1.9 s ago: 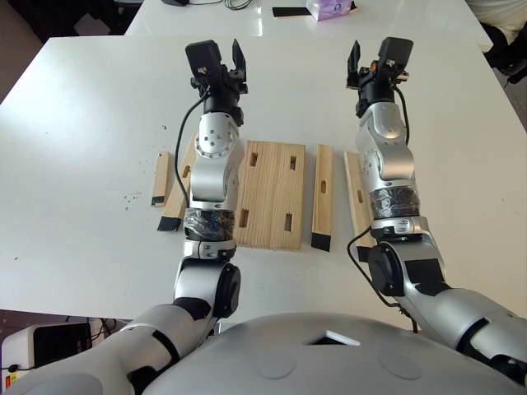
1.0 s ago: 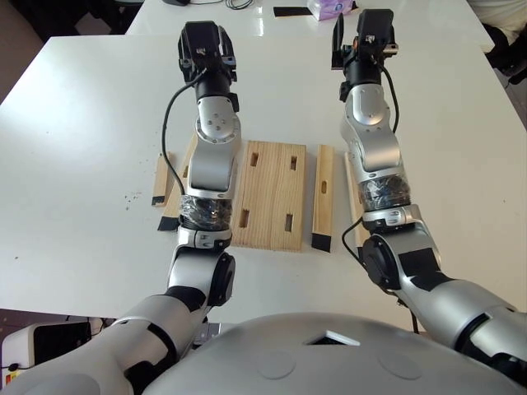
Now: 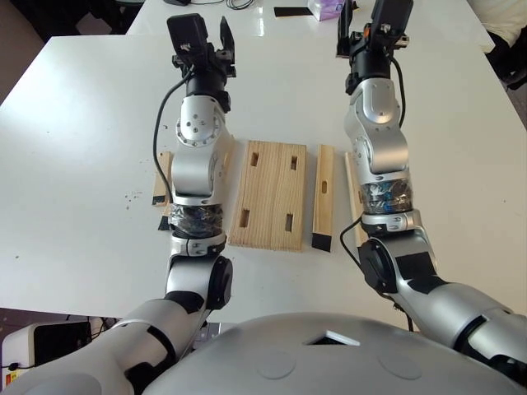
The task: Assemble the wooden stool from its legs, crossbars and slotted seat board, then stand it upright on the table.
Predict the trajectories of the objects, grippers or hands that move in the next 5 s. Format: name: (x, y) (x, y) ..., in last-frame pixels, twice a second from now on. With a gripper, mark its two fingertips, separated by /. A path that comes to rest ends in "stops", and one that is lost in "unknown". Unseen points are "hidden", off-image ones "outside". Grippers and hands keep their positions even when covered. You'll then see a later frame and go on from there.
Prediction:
short wooden crossbar: (161, 179) (161, 179) (161, 179) (159, 179) (154, 181) (152, 182) (164, 153) (202, 12) (269, 35) (316, 59) (324, 77)
left gripper: (186, 22)/(223, 16) (172, 78)/(206, 74) (158, 134)/(188, 131) (148, 172)/(173, 172) (144, 183)/(161, 186) (141, 189)/(153, 193) (154, 159)/(166, 163) (194, 18)/(211, 20) (248, 53)/(263, 67) (286, 83)/(300, 104) (295, 98)/(307, 119)
right gripper: (348, 0)/(385, 0) (369, 19)/(404, 22) (390, 37)/(422, 44) (406, 55)/(435, 64) (414, 69)/(440, 80) (421, 75)/(446, 87) (406, 71)/(432, 79) (326, 41)/(355, 35) (321, 53)/(333, 35) (315, 62)/(313, 36) (307, 68)/(301, 44)

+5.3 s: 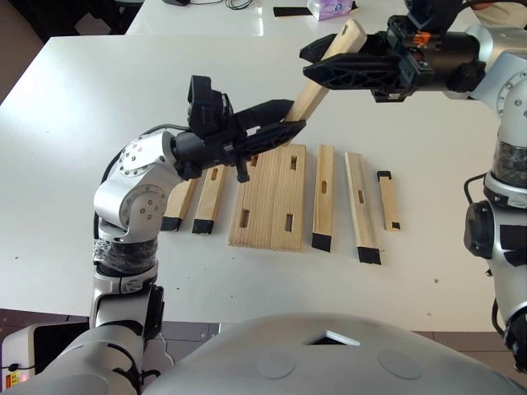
short wooden crossbar: (323, 82) (324, 92) (349, 129) (373, 166) (377, 177) (375, 182) (372, 181) (378, 175) stops
wooden leg with black tip: (361, 207) (361, 207) (361, 207) (361, 207) (362, 207) (362, 208) (362, 206) (362, 199) stops
left gripper: (295, 101)/(306, 123) (291, 94)/(303, 117) (255, 79)/(272, 88) (219, 65)/(240, 60) (204, 62)/(227, 55) (204, 63)/(226, 56) (207, 63)/(229, 57) (208, 64)/(229, 59) (209, 66)/(231, 61) (210, 68)/(233, 63) (210, 70)/(231, 65)
right gripper: (303, 71)/(299, 53) (306, 82)/(307, 66) (332, 125)/(333, 109) (358, 168)/(358, 153) (362, 180)/(363, 165) (359, 185)/(360, 170) (355, 184)/(357, 169) (361, 172)/(366, 153) (353, 153)/(362, 131) (344, 129)/(355, 106) (360, 105)/(373, 84)

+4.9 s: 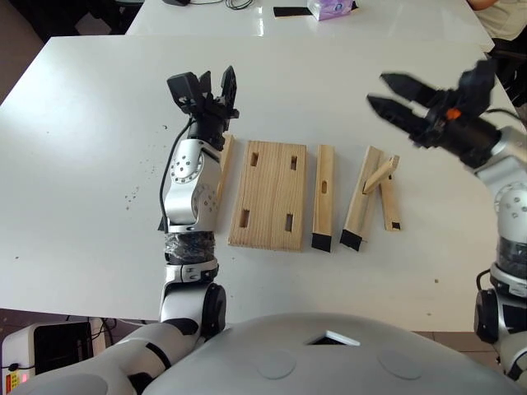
short wooden crossbar: (381, 174) (380, 174) (380, 174) (380, 172) (382, 159) (382, 156) (382, 156) (382, 156) (382, 156) (380, 156) hidden
wooden leg with black tip: (362, 198) (361, 197) (361, 197) (362, 196) (364, 184) (365, 182) (365, 182) (365, 182) (366, 182) (366, 171) (359, 116)
short wooden crossbar: (390, 201) (390, 201) (390, 201) (390, 201) (390, 201) (390, 201) (389, 201) (388, 200) (392, 202) (401, 206) (403, 206)
left gripper: (209, 70)/(231, 65) (212, 71)/(233, 66) (201, 70)/(222, 64) (181, 92)/(202, 85) (176, 104)/(196, 96) (174, 111)/(194, 102) (173, 111)/(193, 102) (173, 109)/(192, 101) (172, 108)/(191, 99) (178, 101)/(197, 93) (209, 68)/(228, 64)
right gripper: (366, 97)/(380, 76) (332, 137)/(345, 116) (319, 174)/(326, 147) (345, 221)/(354, 201) (352, 211)/(366, 201) (356, 194)/(371, 186) (352, 193)/(371, 185) (345, 196)/(370, 187) (346, 199)/(372, 190) (355, 193)/(376, 182) (353, 144)/(373, 131)

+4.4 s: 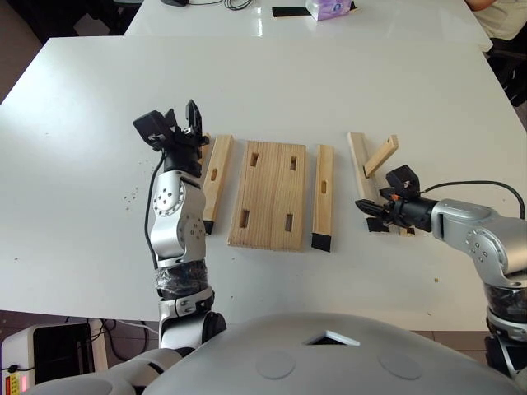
short wooden crossbar: (380, 156) hidden hidden hidden (394, 16) (389, 32) (385, 42) (360, 75) (304, 135) (274, 177) (284, 189)
wooden leg with black tip: (367, 182) (361, 127) (354, 72) (348, 16) (309, 56) (300, 70) (291, 77) (271, 97) (235, 139) (218, 169) (231, 179)
left gripper: (172, 108)/(191, 99) (203, 75)/(221, 70) (233, 42)/(252, 41) (263, 9)/(282, 12) (265, 0)/(304, 12) (285, 16)/(307, 36) (299, 34)/(307, 52) (284, 65)/(291, 87) (250, 117)/(253, 142) (234, 153)/(234, 180) (246, 165)/(246, 193)
right gripper: (355, 202)/(376, 192) (353, 154)/(373, 141) (352, 105)/(370, 90) (350, 57)/(367, 39) (343, 126)/(350, 96) (335, 138)/(342, 107) (328, 144)/(333, 113) (338, 148)/(343, 120) (364, 151)/(375, 128) (380, 150)/(395, 130) (380, 141)/(396, 121)

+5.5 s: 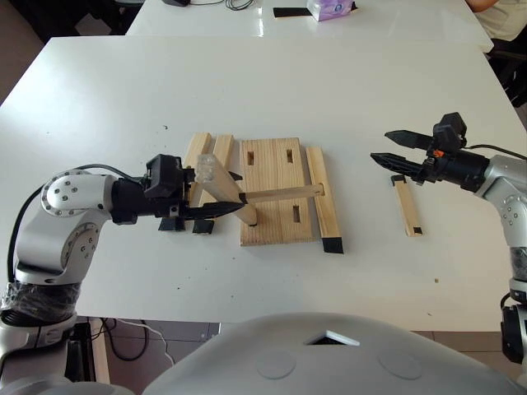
short wooden crossbar: (282, 194) (287, 195) (281, 185) (279, 181) (258, 172) (252, 174) stops
slotted wooden seat board: (274, 191) (282, 188) (279, 180) (278, 177) (268, 174) stops
wooden leg with black tip: (226, 189) (231, 190) (226, 181) (225, 178) (205, 161) (199, 160) stops
left gripper: (242, 178)/(245, 205) (248, 180)/(249, 207) (245, 166)/(248, 201) (238, 144)/(245, 191) (158, 62)/(182, 102) (126, 79)/(159, 94) (149, 144)/(181, 148) (171, 194)/(200, 194) (174, 194)/(198, 197) (175, 188)/(195, 189) outside
right gripper: (371, 155)/(385, 134) (358, 162)/(372, 143) (353, 164)/(369, 147) (358, 166)/(375, 151) (369, 166)/(386, 152) (367, 156)/(385, 144) (367, 155)/(388, 146) (368, 158)/(390, 150) (376, 152)/(400, 146) (390, 140)/(416, 136) outside

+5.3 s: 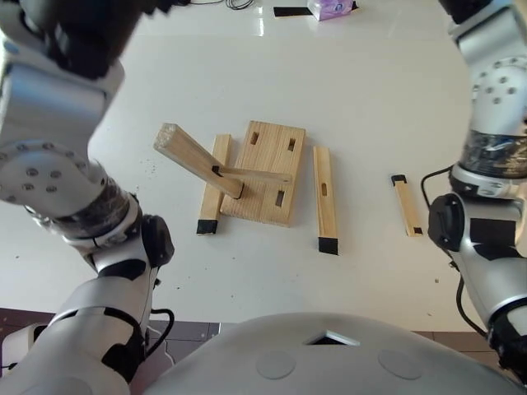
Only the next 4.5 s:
short wooden crossbar: (252, 174) (252, 174) (252, 174) (252, 174) (252, 173) (252, 173) (251, 174) (248, 168) (245, 161) (235, 157)
wooden leg with black tip: hidden (239, 2) (298, 18) (316, 29) (315, 26) (323, 73) (333, 159) (322, 161) (311, 163) (296, 153)
wooden leg with black tip: (215, 184) (215, 184) (215, 184) (215, 184) (215, 184) (215, 184) (215, 184) (213, 184) (210, 184) (203, 183)
slotted wooden seat board: (265, 174) (265, 174) (265, 174) (265, 174) (265, 174) (265, 174) (266, 174) (263, 169) (261, 164) (251, 161)
wooden leg with black tip: (198, 161) (198, 161) (198, 161) (198, 161) (198, 161) (198, 160) (198, 160) (195, 153) (192, 147) (182, 146)
left gripper: outside (226, 0)/(278, 0) (255, 38)/(291, 71) (262, 60)/(292, 104) (263, 56)/(287, 100) (172, 31)/(199, 60) (16, 0)/(54, 0) (42, 13)/(74, 3) (67, 26)/(95, 6) (120, 73)/(145, 60)
right gripper: outside (362, 0)/(375, 0) (359, 0)/(366, 0) (353, 0)/(357, 0) (343, 0)/(347, 0) (328, 60)/(333, 50) (313, 160)/(319, 133) (302, 163)/(309, 137) (291, 167)/(299, 141) (277, 157)/(282, 133)

